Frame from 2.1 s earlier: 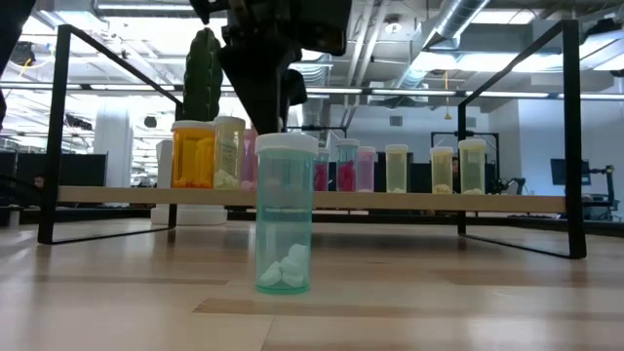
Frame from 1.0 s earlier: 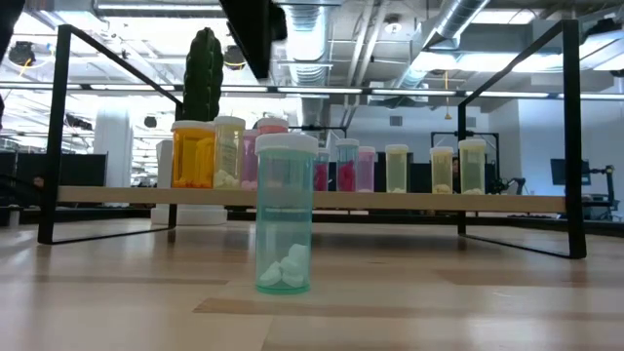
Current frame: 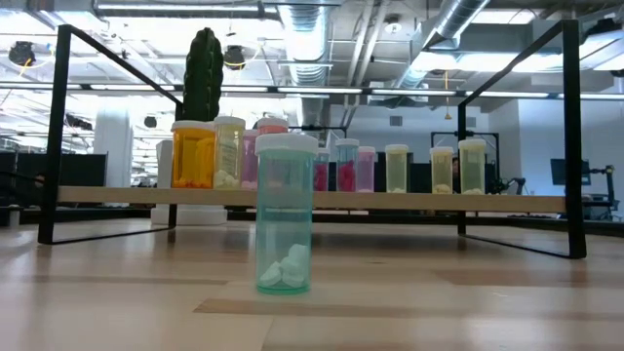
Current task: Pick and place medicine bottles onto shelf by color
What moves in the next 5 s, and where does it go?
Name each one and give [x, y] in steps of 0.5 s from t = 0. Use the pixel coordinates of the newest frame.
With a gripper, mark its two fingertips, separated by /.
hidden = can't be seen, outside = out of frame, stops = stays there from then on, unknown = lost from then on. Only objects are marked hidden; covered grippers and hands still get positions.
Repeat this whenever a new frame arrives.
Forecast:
blue bottle with pink pills: hidden hidden hidden hidden hidden hidden [18, 185] [94, 186] [146, 193] [147, 201] [147, 209]
left gripper: outside outside outside outside outside outside [6, 148]/[51, 166] [95, 157]/[120, 168] [154, 168]/[167, 174] [153, 178]/[169, 180] [153, 185]/[171, 185]

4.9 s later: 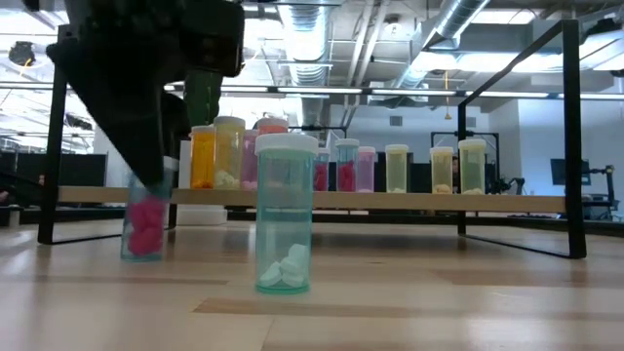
right gripper: outside outside outside outside outside outside outside outside [80, 28]/[112, 59] [138, 101]/[168, 121] [146, 119]/[179, 136]

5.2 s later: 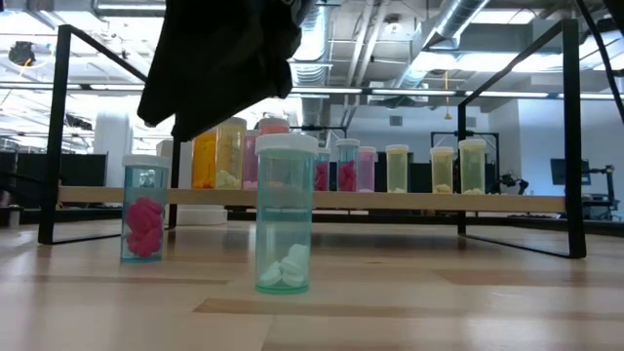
green bottle with white pills: [285, 214] [285, 214] [285, 214] [285, 214] [285, 214] [285, 214] [285, 214] [285, 214] [204, 235] [70, 272] [65, 275]
right gripper: [144, 120]/[178, 137] [132, 124]/[179, 148] [121, 125]/[178, 155] [118, 122]/[175, 149] [131, 116]/[184, 138] [194, 81]/[231, 89] [257, 45]/[278, 39] [305, 63]/[328, 92] [241, 70]/[284, 135] [108, 48]/[178, 127] [12, 254]/[116, 249]

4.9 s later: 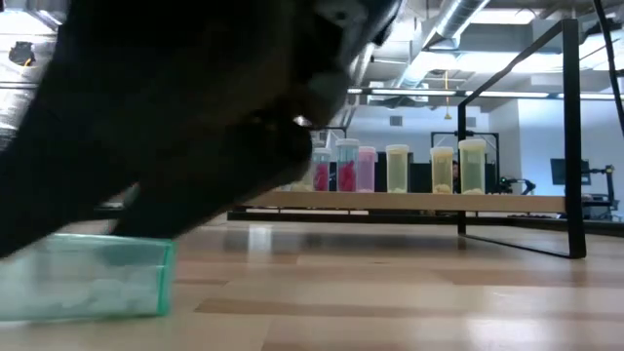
green bottle with white pills: [64, 277] [66, 262] hidden hidden hidden hidden hidden hidden hidden hidden hidden
right gripper: [0, 249]/[109, 246] [88, 293]/[164, 273] outside outside outside outside outside outside outside outside outside

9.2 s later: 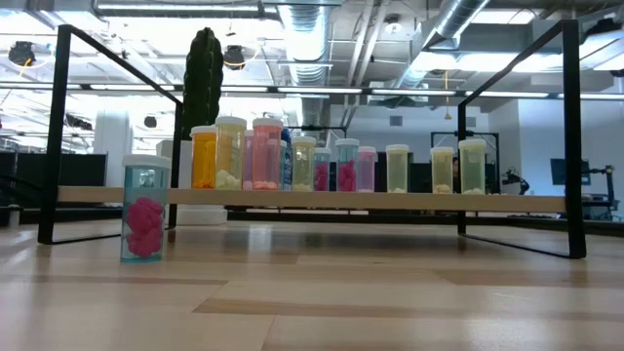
green bottle with white pills: hidden hidden hidden hidden [311, 250] [306, 250] [308, 251] [316, 250] [315, 250] [306, 247] [296, 244]
right gripper: outside outside outside outside outside outside [364, 71]/[396, 50] [323, 59]/[331, 61] [273, 150]/[322, 175] [291, 202]/[340, 219] [325, 243]/[364, 245]

